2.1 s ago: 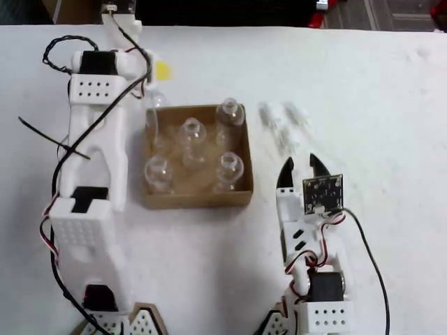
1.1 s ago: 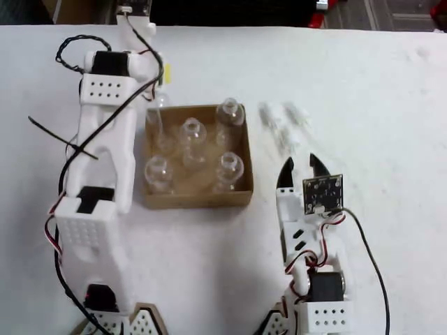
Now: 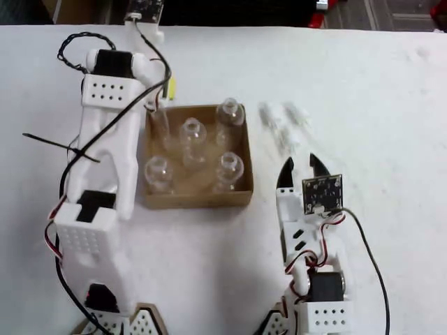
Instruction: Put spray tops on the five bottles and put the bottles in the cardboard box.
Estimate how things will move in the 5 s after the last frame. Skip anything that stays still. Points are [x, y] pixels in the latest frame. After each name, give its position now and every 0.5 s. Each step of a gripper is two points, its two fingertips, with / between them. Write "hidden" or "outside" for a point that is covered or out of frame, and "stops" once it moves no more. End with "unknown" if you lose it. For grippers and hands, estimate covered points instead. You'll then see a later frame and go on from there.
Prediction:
clear bottle: [165, 122] [165, 127] [165, 132] [165, 132] [165, 132] [165, 132] [165, 133] [165, 135] [163, 135] [163, 135] [171, 143]
clear bottle: [193, 143] [195, 144] [197, 145] [197, 145] [197, 145] [197, 145] [198, 145] [200, 145] [202, 144] stops
left gripper: [154, 89]/[172, 94] [146, 84]/[167, 87] [138, 78]/[162, 80] [134, 73]/[156, 73] [140, 77]/[162, 77] [146, 81]/[168, 81] [148, 83]/[169, 83] [149, 85]/[166, 85] [151, 83]/[166, 83] [154, 80]/[169, 81] [159, 81]/[176, 83]

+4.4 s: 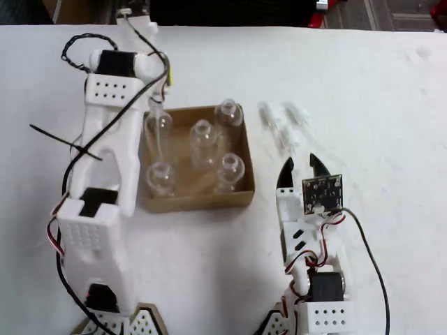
clear bottle: [161, 133] [171, 142] [168, 145] [180, 160] [186, 169] stops
white spray top: [156, 103] [164, 105] [163, 115] [174, 131] [182, 130] [185, 133] [191, 139] [193, 143] stops
left gripper: [152, 80]/[168, 81] [159, 80]/[176, 82] [159, 85]/[176, 88] [168, 96]/[184, 98] [176, 109]/[192, 111] [180, 116]/[196, 119] [187, 127]/[205, 132] [187, 128]/[209, 137] [183, 122]/[213, 133] [183, 117]/[216, 129] [182, 120]/[209, 130]

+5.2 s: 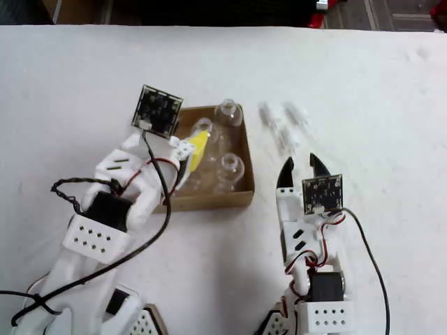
white spray top: [193, 143] [193, 143] [193, 143] [193, 143] [192, 143] [188, 145] [187, 150] [188, 153] [188, 155] stops
left gripper: [182, 121]/[207, 131] [180, 117]/[207, 127] [186, 125]/[220, 139] [189, 128]/[217, 137] [188, 127]/[208, 131] [184, 126]/[201, 129] [166, 133]/[184, 136] [126, 144]/[144, 150] [86, 155]/[105, 165] [74, 168]/[98, 183] [88, 177]/[112, 189]

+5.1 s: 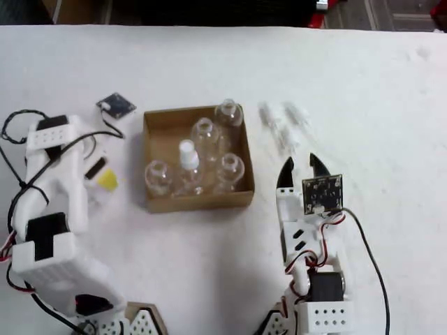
white spray top: [105, 195] [103, 194] [94, 168] [85, 143] [108, 111] [126, 101] [129, 112] [137, 126] [148, 140] [158, 155] [157, 157]
left gripper: [89, 178]/[113, 189] [96, 183]/[112, 191] [86, 158]/[104, 163] [75, 132]/[96, 135] [91, 93]/[111, 92] [102, 80]/[121, 77] [107, 92]/[126, 91] [121, 109]/[139, 109] [136, 126]/[153, 126] [150, 144]/[168, 144] [150, 146]/[167, 146]

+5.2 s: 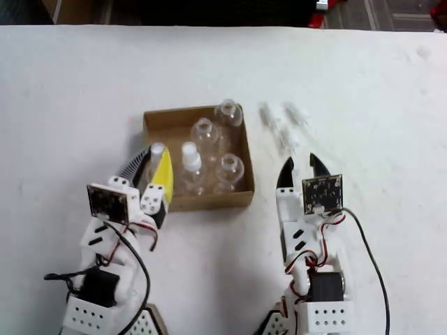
left gripper: [150, 147]/[166, 147] [145, 158]/[190, 168] [117, 156]/[175, 163] [104, 144]/[110, 144] [59, 140]/[67, 137] [98, 142]/[110, 141] [99, 137]/[110, 135] stops
right gripper: [291, 157]/[312, 154] [291, 157]/[312, 154] [291, 157]/[312, 154] [291, 157]/[312, 154] [291, 157]/[312, 154] [294, 158]/[315, 154] [298, 137]/[321, 133] [291, 111]/[314, 105] [268, 110]/[288, 102] [263, 117]/[281, 109] [262, 119]/[277, 112]

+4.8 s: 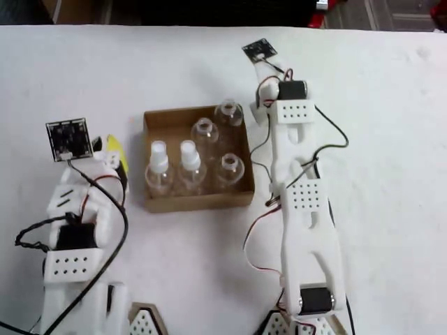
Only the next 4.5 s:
white spray top: [269, 120] [269, 120] hidden hidden [267, 56] [252, 28] [236, 20] [227, 22] [228, 28] [225, 37]
right gripper: [262, 119]/[279, 110] [263, 120]/[273, 114] [276, 78]/[288, 72] [258, 52]/[282, 47] [248, 47]/[279, 43] [235, 21]/[263, 17] [220, 16]/[246, 10] [213, 14]/[236, 9] [215, 17]/[237, 13] [214, 27]/[235, 24]

